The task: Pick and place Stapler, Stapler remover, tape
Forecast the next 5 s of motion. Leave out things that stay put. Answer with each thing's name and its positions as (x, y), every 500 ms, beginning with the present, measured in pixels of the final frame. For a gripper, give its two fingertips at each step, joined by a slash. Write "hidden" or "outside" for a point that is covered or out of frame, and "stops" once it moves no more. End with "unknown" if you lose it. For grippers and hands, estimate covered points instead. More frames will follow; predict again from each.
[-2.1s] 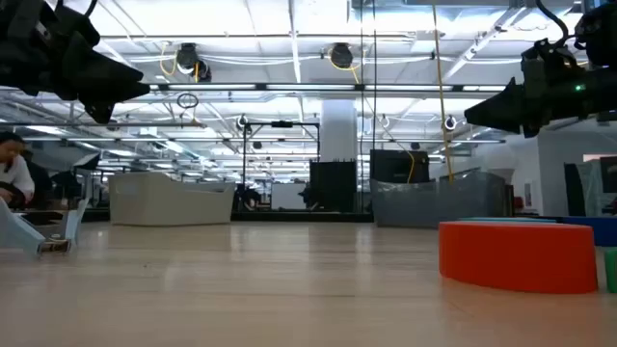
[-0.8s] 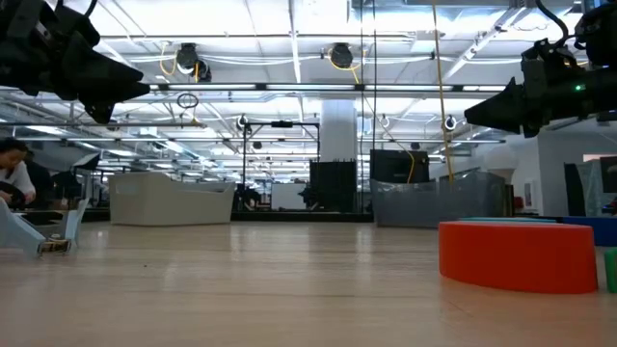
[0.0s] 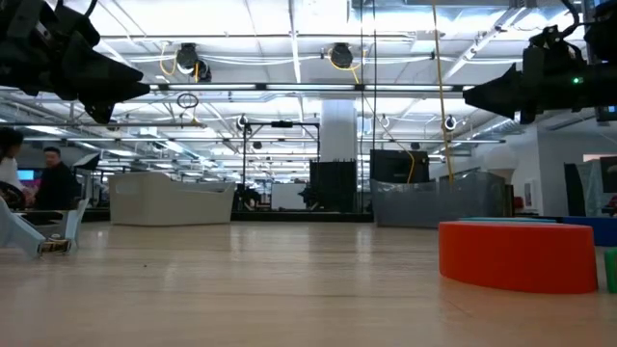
robot's left gripper: (149, 89)/(142, 77) (151, 90)/(144, 79) (152, 90)/(146, 77) (153, 76)/(148, 61) (153, 46)/(146, 29) stops
robot's right gripper: (462, 96)/(465, 102) (468, 58)/(465, 74) outside/(462, 10) (496, 6)/(487, 35) outside outside outside outside outside outside outside

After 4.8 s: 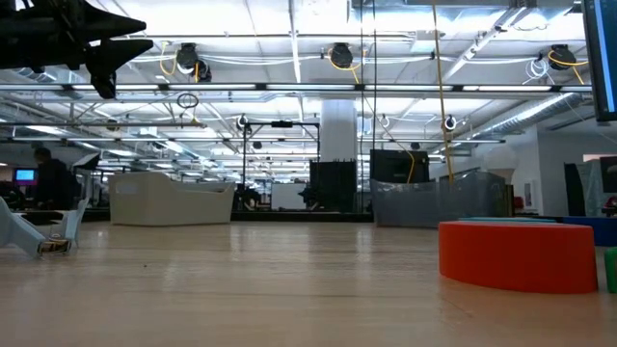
black stapler: hidden hidden hidden hidden hidden hidden (419, 71) (369, 69) (323, 70) (340, 85) (358, 99)
robot's left gripper: (153, 43)/(146, 26) (153, 43)/(146, 26) (153, 43)/(146, 26) (153, 42)/(146, 26) (153, 43)/(146, 24) (153, 36)/(146, 16) (171, 42)/(165, 22) (198, 29)/(191, 8) (246, 6)/outside (292, 27)/(291, 14) (314, 40)/(316, 29)
robot's right gripper: outside outside outside outside outside outside (515, 105)/(509, 124) (377, 119)/(375, 124) (358, 115)/(357, 119) (394, 126)/(393, 132) (414, 135)/(411, 141)

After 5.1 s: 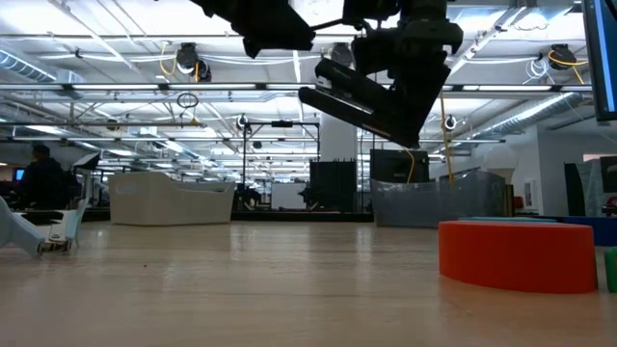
black stapler: (362, 102) (359, 100) (357, 98) (354, 97) (350, 94) (347, 93) (347, 94) (346, 96) stops
robot's left gripper: (311, 47)/(313, 37) (311, 55)/(314, 39) (321, 61)/(325, 41) (322, 60)/(325, 40) (328, 69)/(332, 49) (331, 77)/(335, 61) (335, 68)/(339, 52) (331, 72)/(336, 56) (332, 84)/(336, 68) (334, 82)/(337, 68) (331, 83)/(333, 71)
robot's right gripper: (415, 135)/(411, 141) (414, 133)/(409, 140) (412, 133)/(408, 139) (407, 132)/(403, 139) (404, 132)/(401, 138) (396, 130)/(394, 137) (400, 131)/(398, 137) (399, 130)/(397, 137) (397, 129)/(395, 136) stops

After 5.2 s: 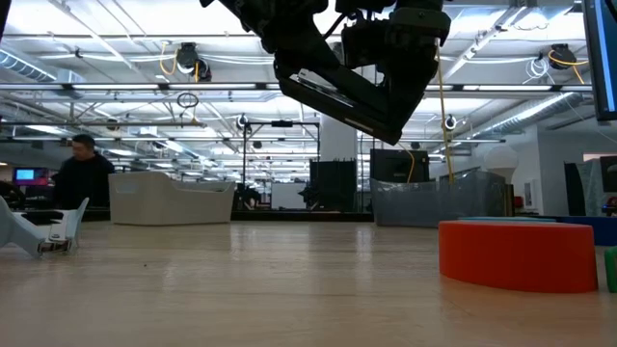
black stapler: (341, 95) (320, 122) (281, 128) (222, 109) (194, 117) (184, 139) (181, 156) (175, 167) (169, 178) hidden hidden
robot's left gripper: (331, 82)/(333, 71) (319, 97)/(321, 87) (277, 111)/(280, 107) (217, 89)/(225, 88) (184, 99)/(194, 99) (174, 119)/(184, 118) (177, 136)/(187, 133) (170, 145)/(179, 143) (162, 156)/(172, 156) (165, 171)/(174, 171) (163, 176)/(176, 177)
robot's right gripper: (395, 128)/(393, 136) (393, 126)/(391, 136) (410, 130)/(406, 139) (427, 118)/(423, 124) (480, 106)/(476, 117) (484, 84)/(478, 101) (503, 40)/(494, 63) stops

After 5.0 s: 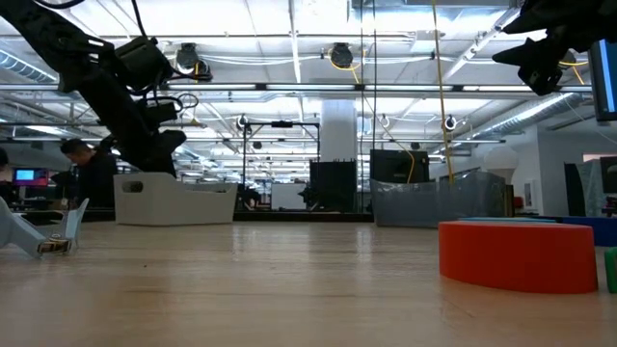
robot's left gripper: (163, 176)/(176, 177) (200, 114)/(209, 111) (225, 65)/(225, 57) (223, 56)/(223, 48) (223, 70)/(224, 64) (200, 81)/(199, 75) (179, 93)/(177, 87) (170, 94)/(167, 87) stops
robot's right gripper: (503, 35)/(495, 61) (501, 29)/(492, 55) (501, 30)/(492, 56) (501, 29)/(492, 55) (497, 27)/(486, 52) (510, 22)/(492, 53) outside/(533, 33) outside outside outside outside

